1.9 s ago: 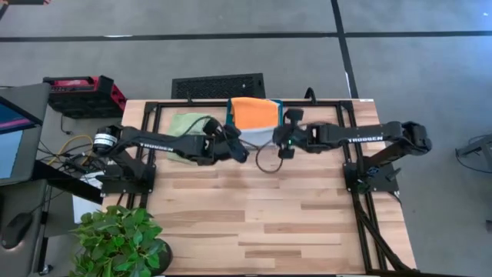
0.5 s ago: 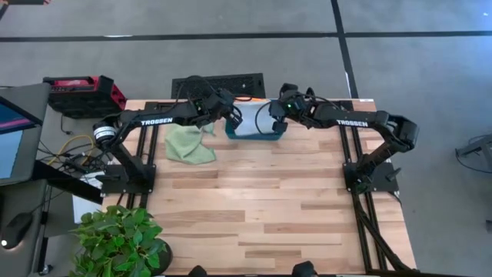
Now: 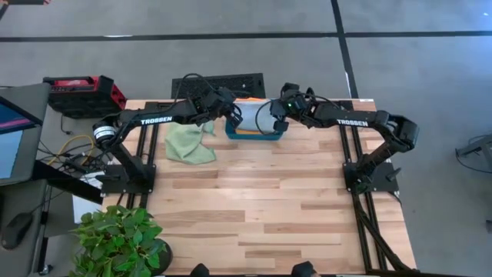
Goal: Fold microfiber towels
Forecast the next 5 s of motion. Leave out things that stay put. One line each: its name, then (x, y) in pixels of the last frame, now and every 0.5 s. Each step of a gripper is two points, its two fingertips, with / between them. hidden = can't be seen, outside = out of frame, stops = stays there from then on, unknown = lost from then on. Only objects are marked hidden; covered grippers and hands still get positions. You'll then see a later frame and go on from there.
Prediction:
light green towel: (189, 140) (189, 140) (189, 140) (189, 140) (190, 140) (200, 149) (206, 162) (214, 174) (218, 179) stops
robot's left gripper: (232, 102)/(233, 102) (226, 95)/(231, 100) (210, 119)/(216, 124) (202, 151)/(208, 157) (200, 153)/(206, 158) (215, 167)/(219, 173) (222, 188)/(224, 194) (234, 207)/(235, 214) (223, 194)/(225, 202) (213, 191)/(216, 198) (213, 191)/(215, 198)
robot's right gripper: (275, 102)/(275, 101) (276, 103)/(278, 95) (279, 104)/(284, 93) (275, 127)/(276, 116) (269, 146)/(270, 135) (268, 166)/(268, 153) (272, 172)/(270, 160) (273, 172)/(271, 160) (268, 189)/(262, 179) (253, 209)/(244, 202) (249, 204)/(241, 197)

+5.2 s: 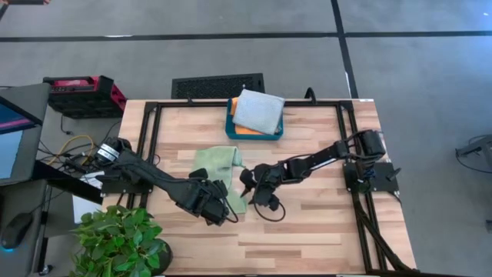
light green towel: (218, 179) (218, 179) (218, 179) (218, 179) (220, 179) (225, 178) (227, 175) (226, 170) (224, 164) stops
robot's left gripper: (213, 190)/(215, 198) (214, 189)/(217, 196) (214, 189)/(217, 197) (214, 189)/(217, 197) (214, 190)/(217, 197) (220, 204)/(223, 210) (224, 198)/(227, 205) (225, 187)/(229, 194) (227, 179)/(231, 184) (230, 192)/(233, 197) (233, 188)/(237, 196)
robot's right gripper: (249, 204)/(241, 196) (247, 208)/(239, 202) (242, 209)/(235, 202) (241, 210)/(235, 204) (240, 205)/(239, 205) (248, 193)/(248, 193) (239, 169)/(239, 169) (235, 150)/(235, 150) (236, 144)/(236, 144) stops

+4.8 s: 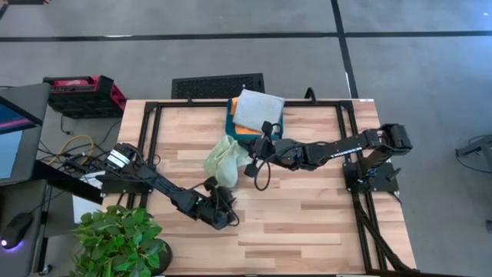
light green towel: (226, 162) (226, 161) (226, 160) (226, 158) (227, 157) (228, 156) (228, 157) (228, 159) (232, 152) (234, 145) (242, 123)
robot's left gripper: (232, 192)/(235, 197) (238, 186)/(239, 195) (236, 177)/(239, 185) (231, 176)/(235, 183) (226, 175)/(232, 182) (222, 173)/(228, 178) (225, 172)/(230, 177) (231, 168)/(236, 175) (233, 170)/(237, 177) (232, 166)/(237, 173) (231, 161)/(236, 168)
robot's right gripper: (236, 141)/(236, 141) (236, 140)/(236, 140) (236, 140)/(236, 140) (237, 138)/(237, 138) (238, 137)/(238, 137) (238, 135)/(239, 135) (238, 135)/(239, 135) (239, 135)/(239, 134) (238, 120)/(238, 119) (234, 112)/(234, 112) (242, 87)/(242, 87)

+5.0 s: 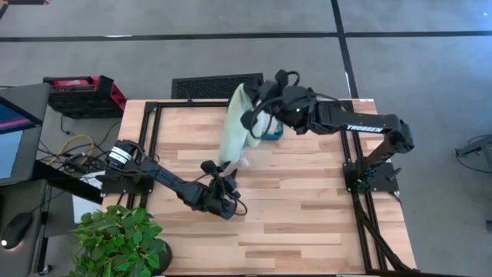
light green towel: (242, 123) (246, 113) (245, 113) (244, 112) (244, 112) (244, 112) (244, 112) (244, 112) (248, 125) (263, 128) (260, 137)
robot's left gripper: (231, 161)/(236, 168) (232, 159)/(238, 166) (236, 151)/(240, 158) (250, 148)/(253, 156) (248, 142)/(252, 148) (249, 136)/(253, 142) (254, 138)/(258, 145) (251, 135)/(253, 137) (252, 145)/(252, 145) (234, 140)/(234, 140) (219, 124)/(219, 124)
robot's right gripper: (242, 87)/(242, 87) (250, 73)/(250, 73) (251, 71)/(251, 70) (251, 70)/(251, 70) (250, 69)/(251, 69) (250, 69)/(251, 69) (251, 70)/(251, 70) (251, 70)/(251, 70) (259, 83)/(259, 83) (288, 99)/(289, 98) (299, 118)/(299, 118)

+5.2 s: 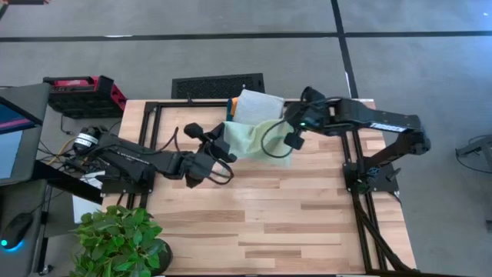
light green towel: (259, 141) (258, 152) (260, 177) (260, 188) (261, 198) stops
robot's left gripper: (223, 123)/(223, 123) (230, 149)/(230, 149) (226, 187)/(226, 187) (220, 206)/(220, 206) (220, 212)/(220, 213) (220, 211)/(221, 218) (215, 226)/(217, 232) (220, 229)/(221, 236) (222, 226)/(223, 233) (224, 230)/(224, 230) (227, 237)/(227, 237)
robot's right gripper: (292, 117)/(292, 116) (294, 140)/(294, 140) (307, 180)/(307, 180) (313, 204)/(313, 204) (312, 206)/(312, 202) (311, 208)/(310, 197) (313, 216)/(313, 204) (314, 230)/(314, 219) (314, 230)/(316, 219) (316, 223)/(322, 215) (319, 222)/(326, 217)

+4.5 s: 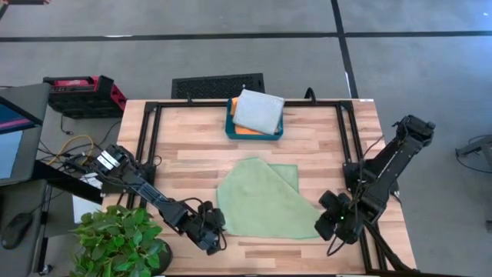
light green towel: (261, 200) (262, 201) (262, 203) (262, 204) (261, 205) (259, 205) (255, 197) (255, 184) (256, 181) stops
robot's left gripper: (224, 230)/(224, 230) (227, 237)/(227, 237) (228, 237)/(228, 237) (228, 238)/(228, 238) (228, 240)/(228, 240) (227, 236)/(227, 236) (222, 216)/(222, 216) (220, 192)/(220, 192) (221, 183)/(221, 184) (218, 177)/(224, 181) (228, 195)/(232, 203)
robot's right gripper: (316, 223)/(322, 215) (319, 222)/(326, 217) (317, 224)/(324, 220) (315, 226)/(321, 221) (314, 226)/(314, 226) (302, 219)/(302, 219) (289, 192)/(289, 192) (287, 171)/(287, 171) (286, 169)/(288, 168) (285, 169)/(289, 165) (284, 175)/(287, 168)

